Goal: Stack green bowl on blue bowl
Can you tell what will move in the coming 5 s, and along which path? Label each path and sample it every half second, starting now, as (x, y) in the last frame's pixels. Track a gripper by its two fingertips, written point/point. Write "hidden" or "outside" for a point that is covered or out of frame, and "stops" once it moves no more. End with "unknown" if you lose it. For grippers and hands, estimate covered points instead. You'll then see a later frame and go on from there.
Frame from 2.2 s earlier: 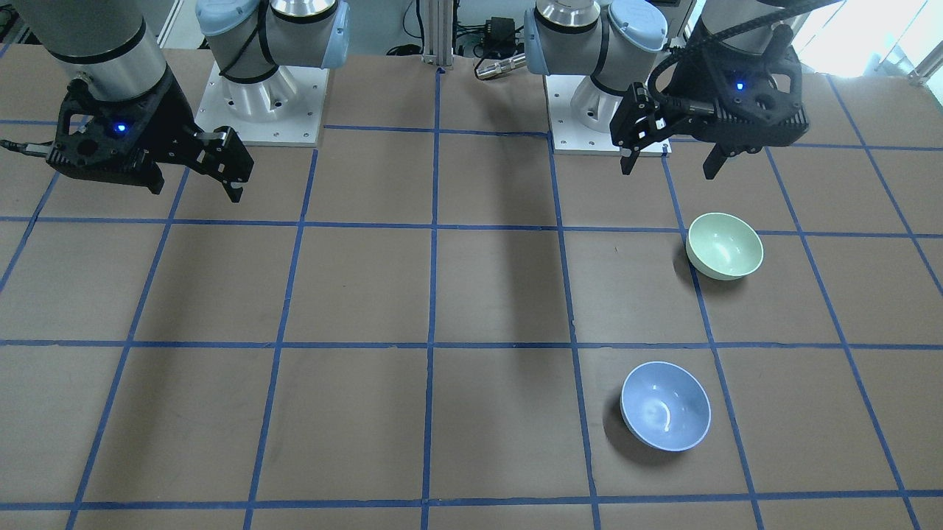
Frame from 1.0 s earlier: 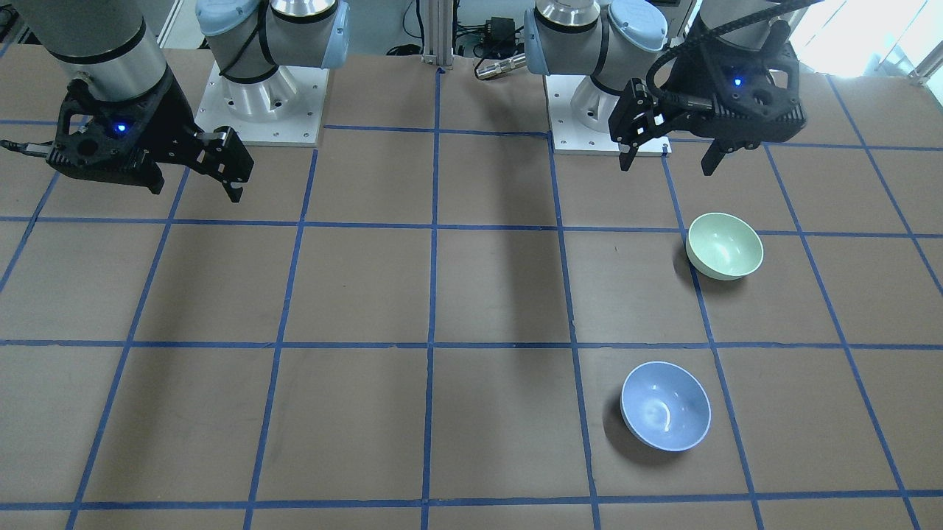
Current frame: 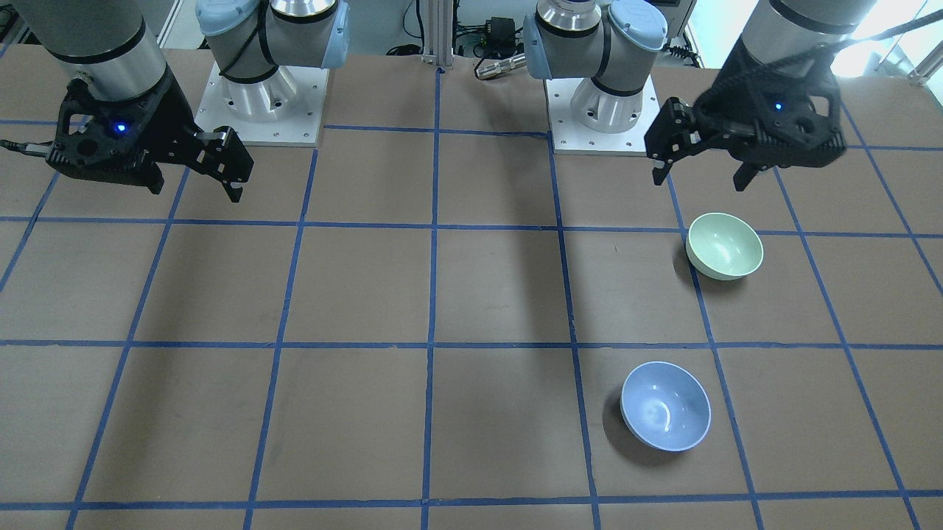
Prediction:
robot's left gripper: (731, 187)/(658, 181) (793, 224)/(729, 219) (817, 248)/(761, 242) (809, 254)/(760, 248) (786, 256)/(742, 249) (766, 257)/(724, 251) (760, 258)/(719, 252) (755, 259)/(718, 253) (738, 259)/(725, 257) stops

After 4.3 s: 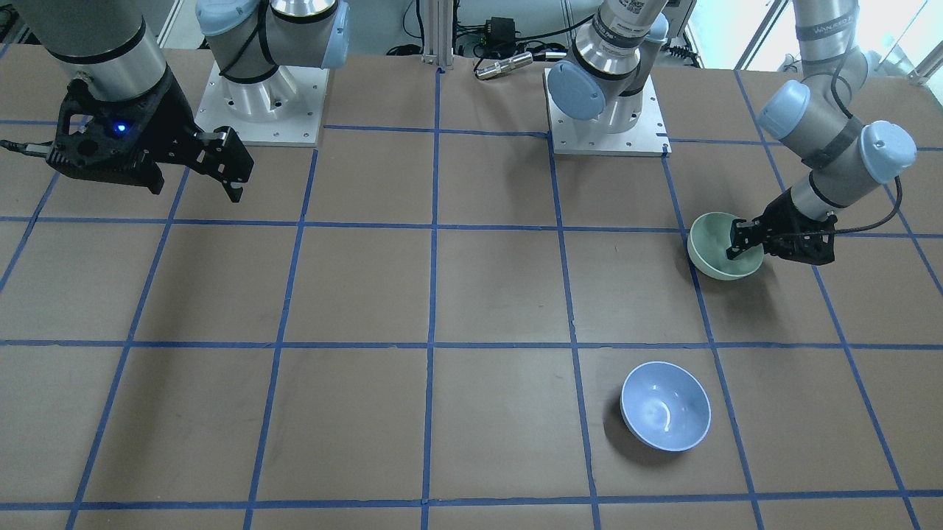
green bowl: (726, 246) (725, 246) (723, 246) (735, 246) (759, 247) (768, 259) (748, 294) (727, 329) (713, 352) (700, 373) (688, 394)
robot's left gripper: (737, 259)/(727, 257) (738, 259)/(729, 257) (740, 257)/(733, 255) (751, 255)/(748, 254) (773, 255)/(770, 255) (798, 268)/(794, 268) (778, 299)/(774, 298) (746, 337)/(743, 337) (725, 369)/(722, 369) (720, 389)/(717, 388) (706, 400)/(703, 400)

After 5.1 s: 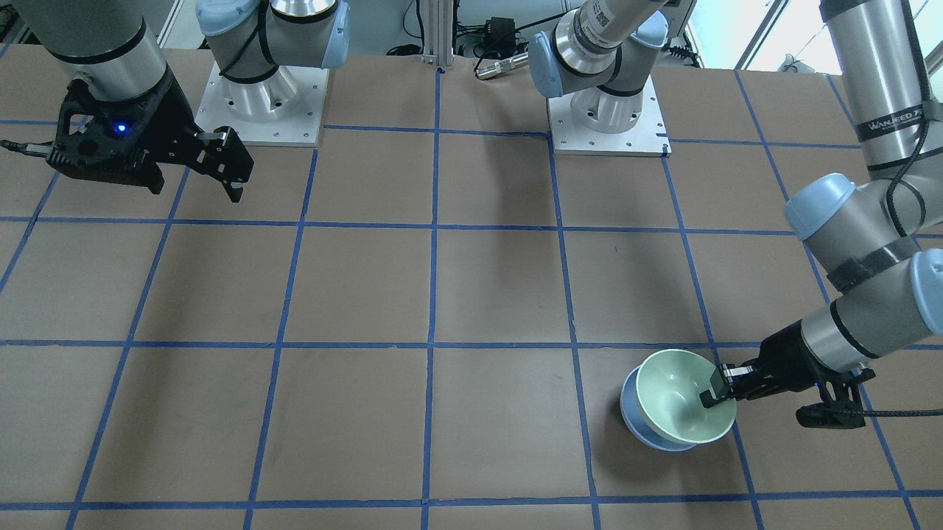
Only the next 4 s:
robot's left gripper: (706, 402)/(702, 402) (709, 411)/(705, 411) (708, 410)/(701, 410) (732, 402)/(697, 401) (753, 363)/(697, 360) (722, 286)/(656, 283) (701, 207)/(627, 204) (703, 177)/(629, 174) (701, 168)/(627, 164)

